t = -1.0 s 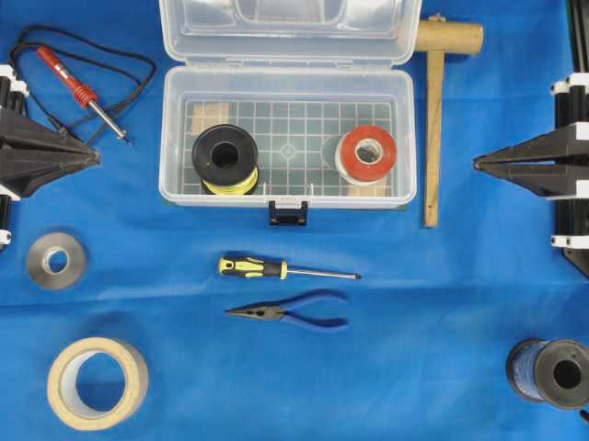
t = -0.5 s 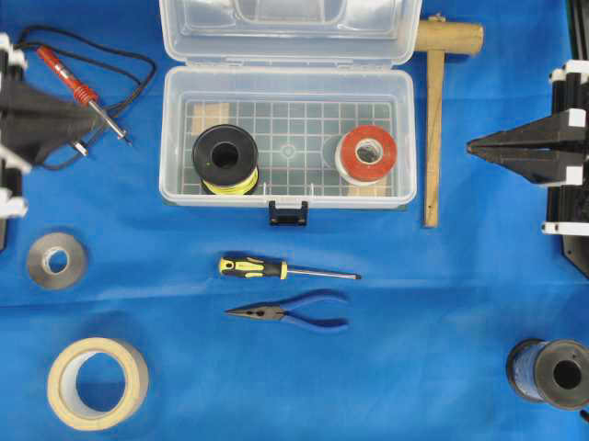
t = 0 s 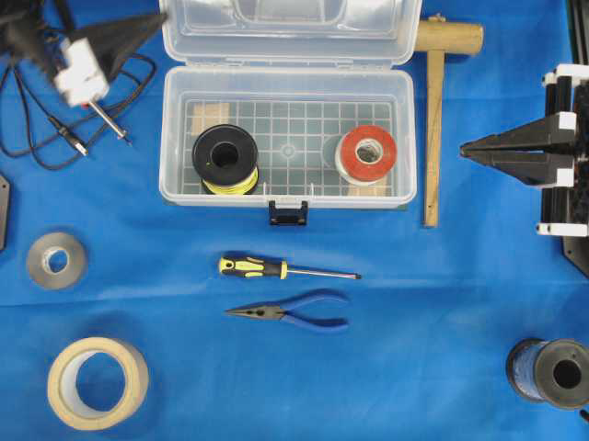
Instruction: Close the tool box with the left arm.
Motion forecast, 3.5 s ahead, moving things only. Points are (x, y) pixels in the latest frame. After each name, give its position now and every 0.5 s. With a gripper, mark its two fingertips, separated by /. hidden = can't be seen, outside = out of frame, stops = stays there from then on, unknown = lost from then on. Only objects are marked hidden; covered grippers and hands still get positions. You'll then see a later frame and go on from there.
clear plastic toolbox lid: (290, 22) (290, 22) (292, 22) (295, 23) (299, 23) (303, 69) (293, 114) (289, 122)
robot's left gripper: outside/(175, 21) outside outside outside outside/(270, 19) (249, 85)/(256, 159) (221, 175)/(218, 253) (141, 127)/(128, 217)
robot's right gripper: (506, 136)/(505, 124) (502, 140)/(502, 127) (497, 142)/(497, 130) (495, 143)/(495, 131) (492, 145)/(492, 133) (494, 144)/(493, 132) (494, 144)/(494, 131) (504, 139)/(504, 126)

